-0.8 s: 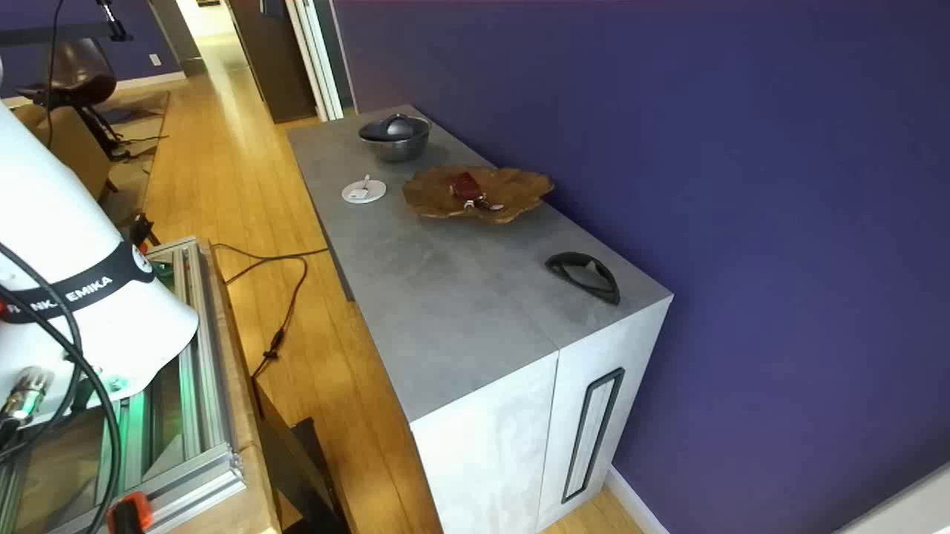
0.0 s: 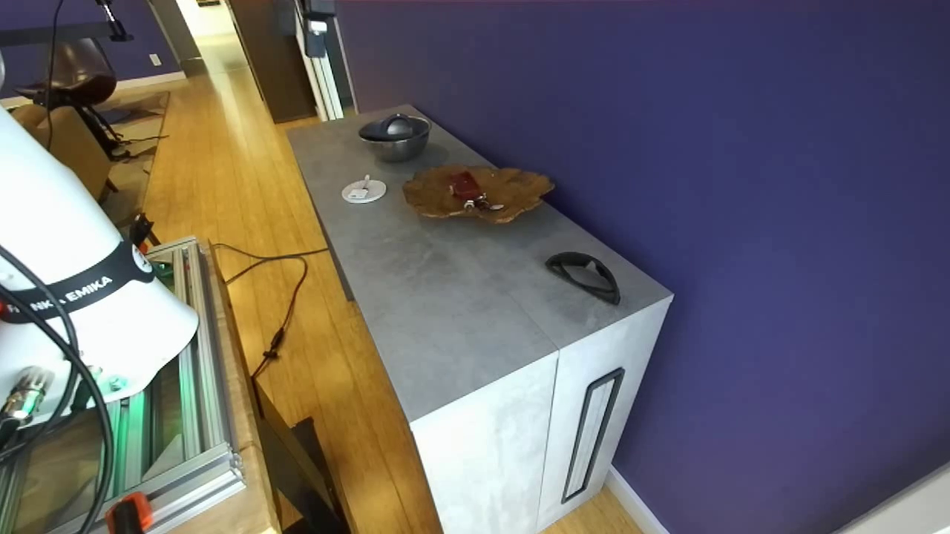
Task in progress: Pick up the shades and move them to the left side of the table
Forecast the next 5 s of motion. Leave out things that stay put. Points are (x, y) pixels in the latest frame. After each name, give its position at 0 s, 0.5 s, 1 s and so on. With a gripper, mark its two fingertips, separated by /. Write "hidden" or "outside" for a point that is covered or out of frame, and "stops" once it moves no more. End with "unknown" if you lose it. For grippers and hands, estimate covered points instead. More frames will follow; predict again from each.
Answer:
black sunglasses: (583, 276) (583, 276) (583, 276) (583, 276) (583, 276) (583, 276) (583, 276) (583, 276) (586, 273) (592, 277) (573, 254)
gripper: (317, 57)/(293, 37) (388, 156)/(377, 131) (391, 146)/(386, 121) (438, 192)/(447, 161) (513, 234)/(535, 197) (524, 237)/(548, 200) (547, 250)/(572, 214) (583, 270)/(607, 230) (588, 268)/(602, 244) (597, 268)/(601, 261) (573, 247)/(575, 240)

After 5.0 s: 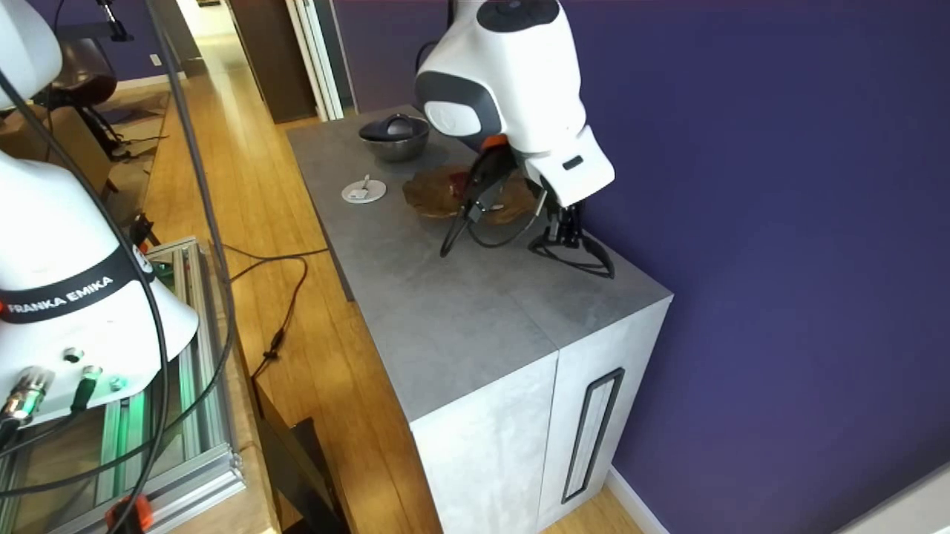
black sunglasses: (573, 254) (508, 188) (445, 153) (384, 101) (346, 77) (341, 84) (317, 87) (295, 87) (294, 99) (301, 119) (312, 136)
gripper: (573, 247)/(575, 240) (496, 184)/(496, 175) (438, 151)/(437, 143) (382, 100)/(379, 93) (328, 74)/(323, 68) (331, 81)/(326, 76) (317, 101)/(312, 98) (285, 82)/(279, 79) (275, 103)/(269, 102) (295, 125)/(290, 125) (309, 138)/(303, 138)

